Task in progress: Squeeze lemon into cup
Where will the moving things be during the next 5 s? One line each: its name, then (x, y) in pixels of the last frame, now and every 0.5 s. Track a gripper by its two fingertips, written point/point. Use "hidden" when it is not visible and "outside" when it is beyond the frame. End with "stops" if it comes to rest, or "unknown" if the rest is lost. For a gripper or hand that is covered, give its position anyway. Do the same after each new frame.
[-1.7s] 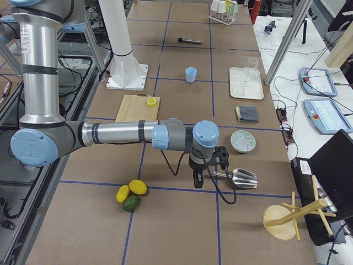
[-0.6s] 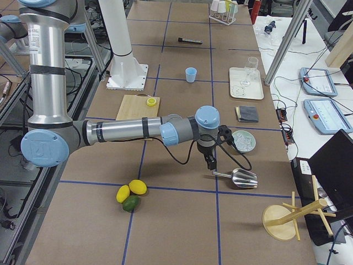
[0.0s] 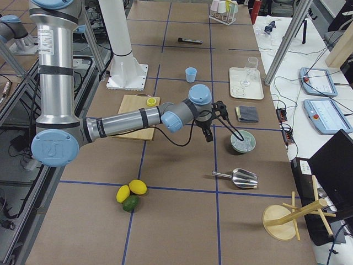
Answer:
robot's right gripper: (203, 127)/(209, 142) (189, 95)/(191, 109) (170, 87)/(170, 99) (157, 89)/(156, 99) (154, 95)/(153, 105) (153, 97)/(152, 107) stops

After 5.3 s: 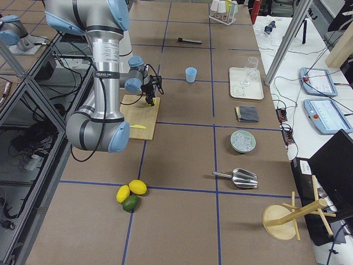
yellow lemon slice: (153, 100) (153, 100) (154, 100) (154, 99) (156, 95) (158, 86) (166, 75) (176, 69) (184, 68) (192, 67) (192, 67)
robot's right gripper: (154, 99)/(153, 106) (154, 98)/(154, 105) (155, 98)/(155, 104) (156, 96)/(155, 102) (157, 92)/(156, 98) (160, 82)/(159, 88) (168, 70)/(167, 75) (181, 65)/(180, 71) (191, 64)/(191, 69) stops

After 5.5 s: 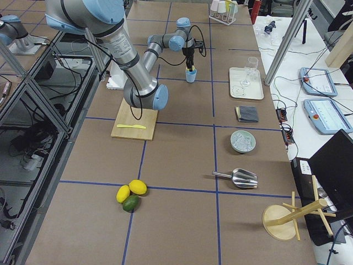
robot's left gripper: outside outside outside/(197, 0) (202, 7)/(200, 11) (201, 17)/(200, 20) (198, 28)/(198, 31) (194, 38)/(194, 41) (197, 38)/(194, 43) (201, 37)/(199, 41) stops
robot's right gripper: (192, 66)/(191, 72) (192, 65)/(191, 72) (192, 71)/(193, 80) (202, 94)/(207, 103) (204, 130)/(211, 143) (193, 155)/(198, 173) (191, 158)/(196, 176) stops

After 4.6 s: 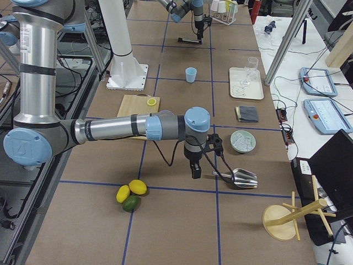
metal muddler with black tip: (190, 41) (190, 41) (190, 41) (190, 41) (190, 41) (190, 41) (190, 41) (190, 40) (192, 37) (194, 34) (196, 33)
robot's left gripper: (202, 38)/(200, 43) (202, 38)/(200, 43) (201, 39)/(200, 43) (201, 39)/(199, 43) (200, 40)/(199, 43) (200, 40)/(199, 43) (199, 41)/(198, 44) (199, 41)/(199, 43) (201, 39)/(200, 40) (205, 34)/(203, 35) (207, 27)/(204, 27)

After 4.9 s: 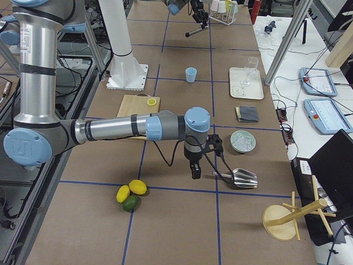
metal muddler with black tip: (196, 31) (195, 40) (195, 47) (198, 48) (197, 52) (196, 56) (195, 60) (194, 62) (194, 61) (195, 56) (197, 53)
robot's left gripper: (206, 29)/(204, 29) (205, 31)/(201, 31) (201, 36)/(197, 36) (204, 38)/(200, 39) (201, 47)/(198, 48) (199, 49)/(196, 50) (201, 52)/(197, 53) (200, 55)/(197, 56) (199, 53)/(196, 54) (200, 46)/(196, 46) (201, 43)/(198, 44)

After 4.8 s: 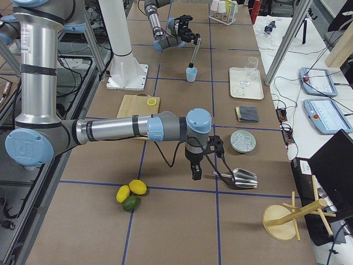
metal muddler with black tip: (195, 53) (199, 52) (198, 49) (195, 45) (193, 42) (192, 39) stops
robot's left gripper: (200, 43)/(197, 44) (205, 43)/(202, 43) (210, 47)/(207, 47) (205, 43)/(204, 44) (203, 41)/(202, 42) (201, 40)/(200, 42) (201, 39)/(200, 42) (204, 36)/(203, 38) (204, 36)/(204, 39) (203, 38)/(203, 40) (202, 39)/(202, 42)
robot's right gripper: (191, 160)/(195, 178) (191, 159)/(195, 177) (191, 160)/(195, 178) (191, 160)/(195, 179) (189, 162)/(193, 180) (187, 166)/(190, 185) stops

